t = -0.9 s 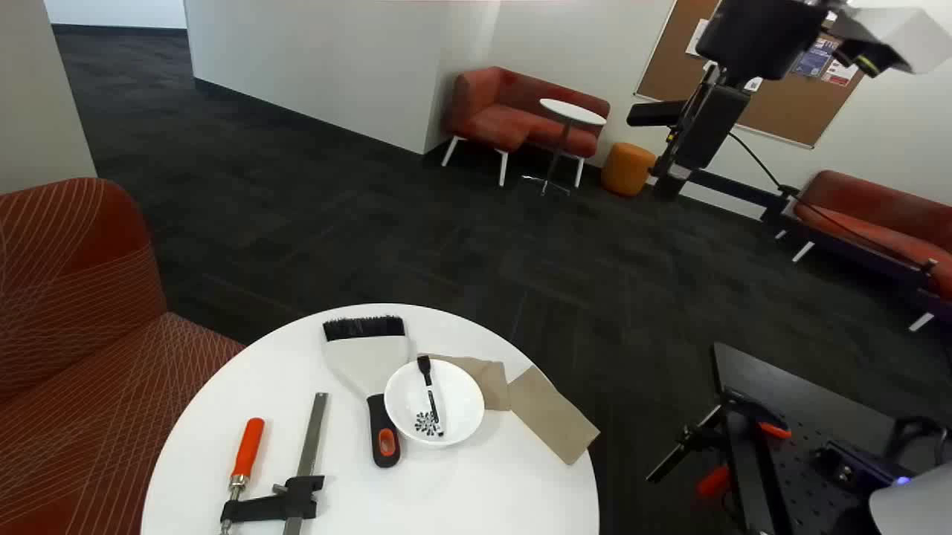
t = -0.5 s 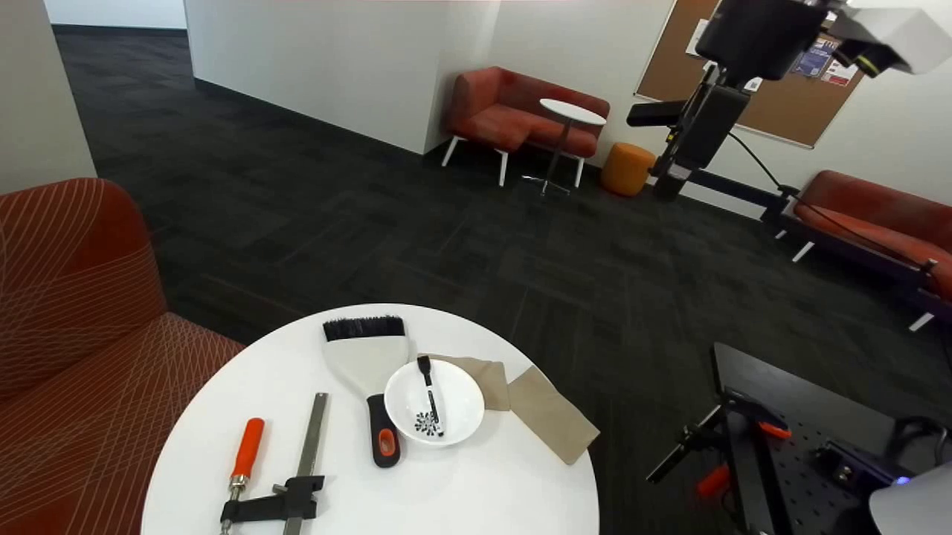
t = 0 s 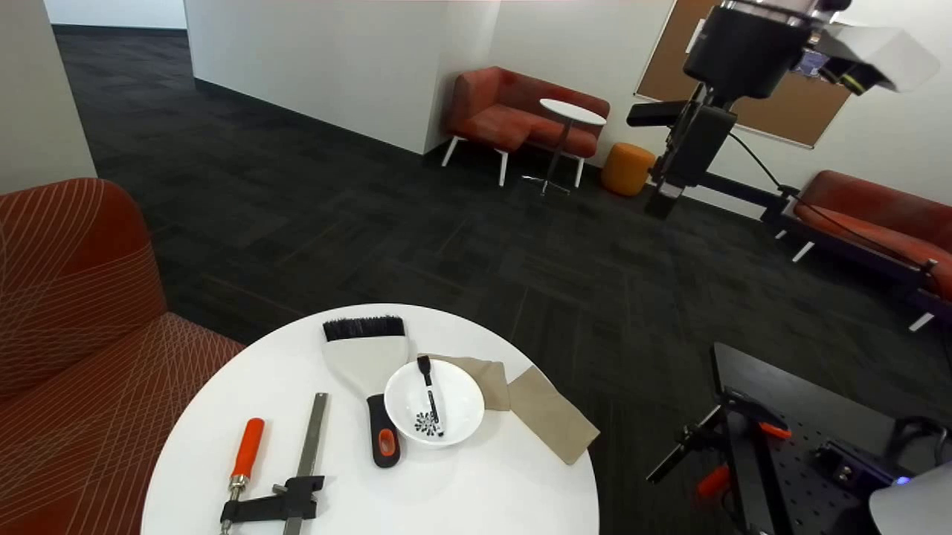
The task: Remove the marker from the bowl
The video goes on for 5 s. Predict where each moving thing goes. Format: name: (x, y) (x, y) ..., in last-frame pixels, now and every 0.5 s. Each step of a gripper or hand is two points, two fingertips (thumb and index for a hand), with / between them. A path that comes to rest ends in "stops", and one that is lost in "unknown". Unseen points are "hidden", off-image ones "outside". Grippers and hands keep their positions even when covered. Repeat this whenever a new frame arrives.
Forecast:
hand on the left: outside outside outside outside outside outside (272, 98)/(266, 104) (428, 140)/(422, 145) (559, 186)/(553, 192) (744, 235)/(740, 242) outside
hand on the right: outside outside outside outside outside outside (400, 36)/(408, 55) (507, 73)/(514, 92) outside (835, 169)/(843, 189) outside
gripper: (656, 183)/(652, 213) (588, 249)/(566, 283) (507, 292)/(468, 315) (494, 304)/(452, 326) (496, 317)/(455, 341) (479, 340)/(434, 361) (462, 359)/(418, 375) (444, 374)/(421, 382) (444, 379)/(417, 389) (428, 392)/(422, 394) (416, 368)/(410, 370)

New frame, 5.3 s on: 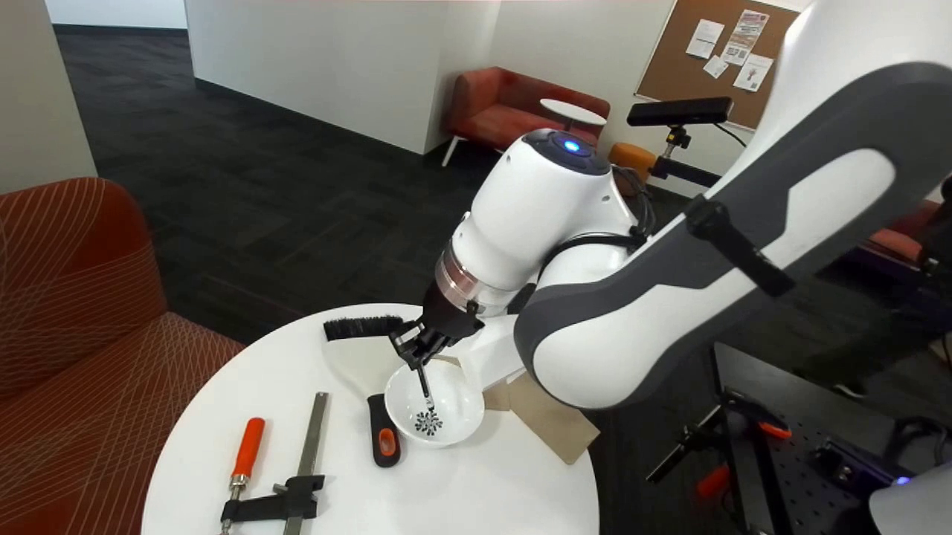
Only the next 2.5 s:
black marker: (419, 367) (425, 418) (431, 468) (435, 516) (416, 526) (399, 534)
gripper: (418, 358)/(412, 361) (435, 412)/(429, 417) (458, 483)/(454, 492) (435, 517)/(433, 526) (409, 534)/outside (400, 499)/outside

